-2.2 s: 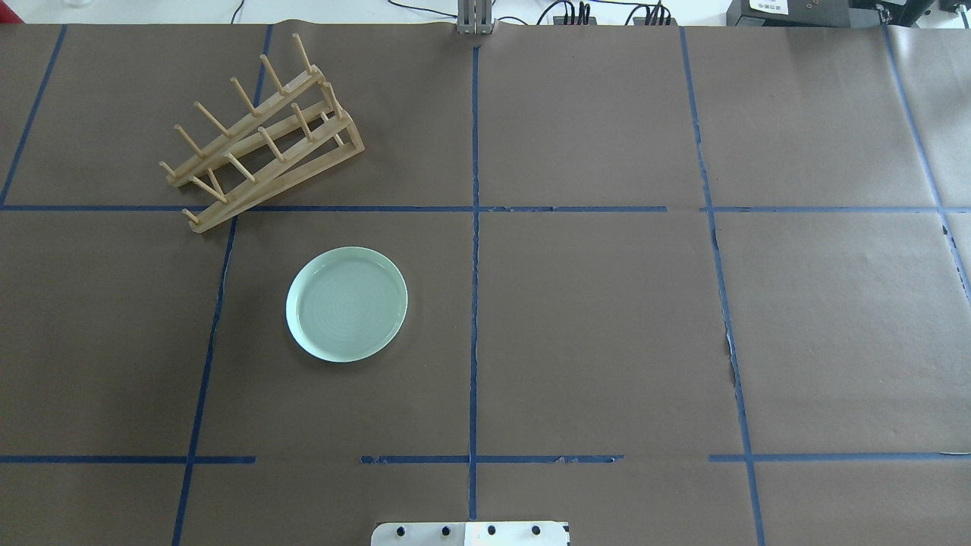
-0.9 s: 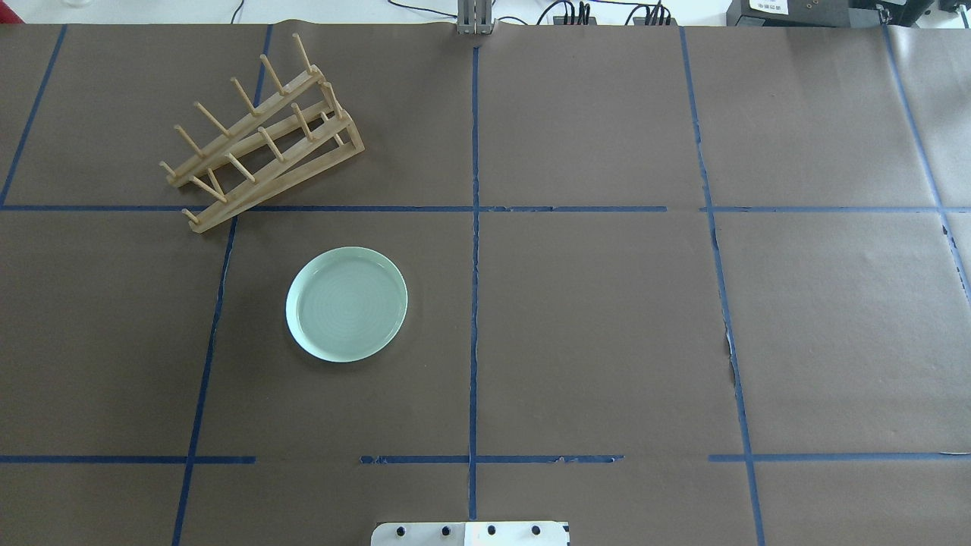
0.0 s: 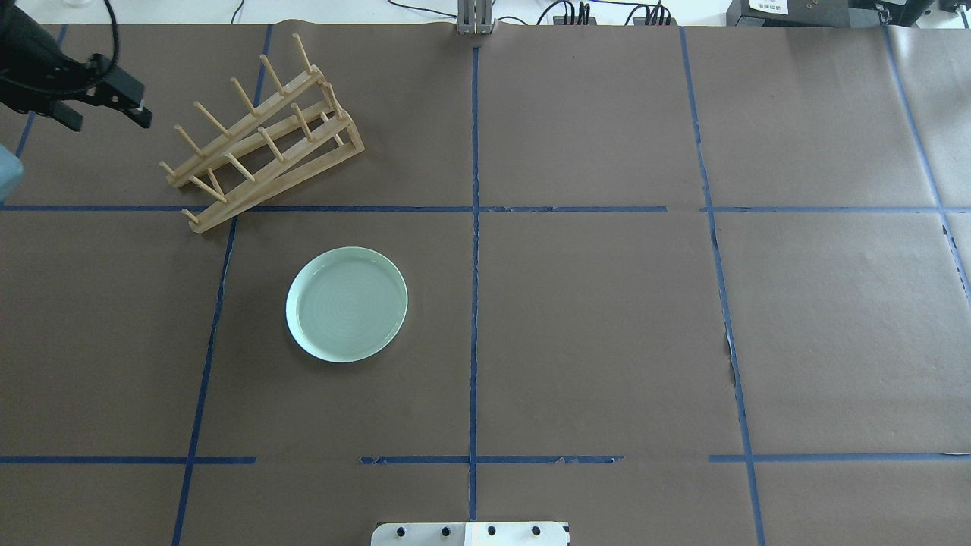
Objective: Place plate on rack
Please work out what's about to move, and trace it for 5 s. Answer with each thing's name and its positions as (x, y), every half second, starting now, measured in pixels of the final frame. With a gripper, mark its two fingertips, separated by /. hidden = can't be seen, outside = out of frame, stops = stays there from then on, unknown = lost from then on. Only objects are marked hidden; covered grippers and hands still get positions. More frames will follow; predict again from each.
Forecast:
light green plate: (347, 305) (347, 305) (347, 305) (347, 305) (347, 305) (347, 305) (347, 305) (346, 304) (345, 291) (365, 238) (375, 124)
robot's left gripper: (83, 127)/(148, 125) (253, 196)/(316, 181) (340, 251)/(396, 234) (367, 285)/(419, 270) (385, 286)/(416, 277) (399, 282)/(401, 281) (394, 281)/(408, 277) (386, 285)/(401, 281) (396, 280)/(397, 280) (414, 218)/(416, 218) (421, 75)/(422, 74)

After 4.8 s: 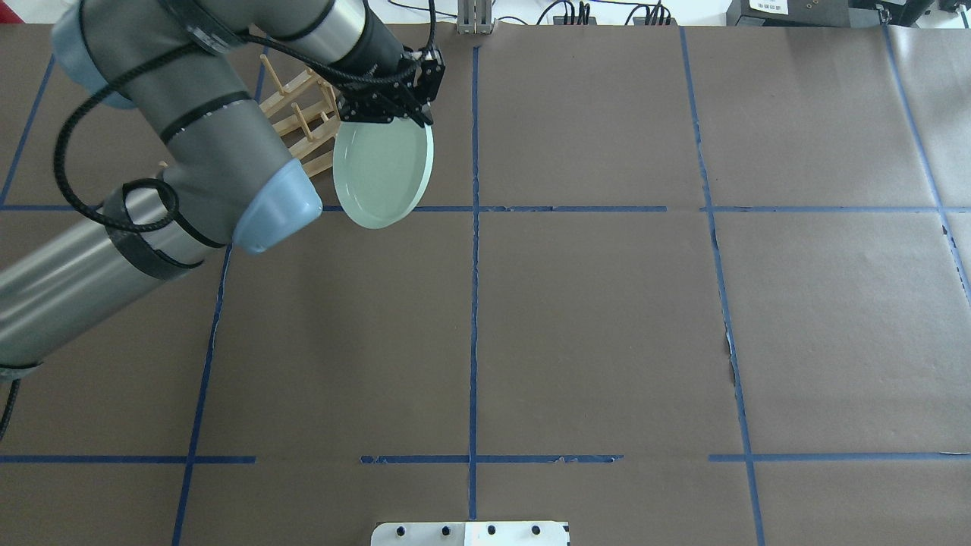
light green plate: (382, 164) (354, 50) (312, 4) (299, 12) (285, 20) (278, 28) (286, 47) (296, 64) (298, 67) stops
robot's left gripper: (426, 126)/(427, 125) outside outside outside outside outside (275, 0)/outside (292, 28)/(292, 27) (285, 27)/(286, 25) (257, 31)/outside (184, 49)/(216, 4)

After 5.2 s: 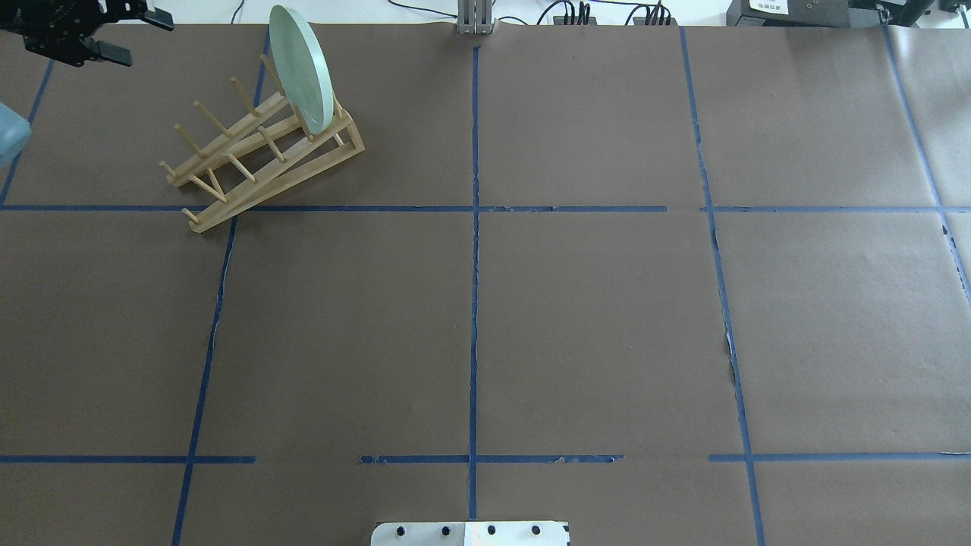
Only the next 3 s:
robot's left gripper: (130, 59)/(169, 28) outside/(44, 100) outside outside outside stops

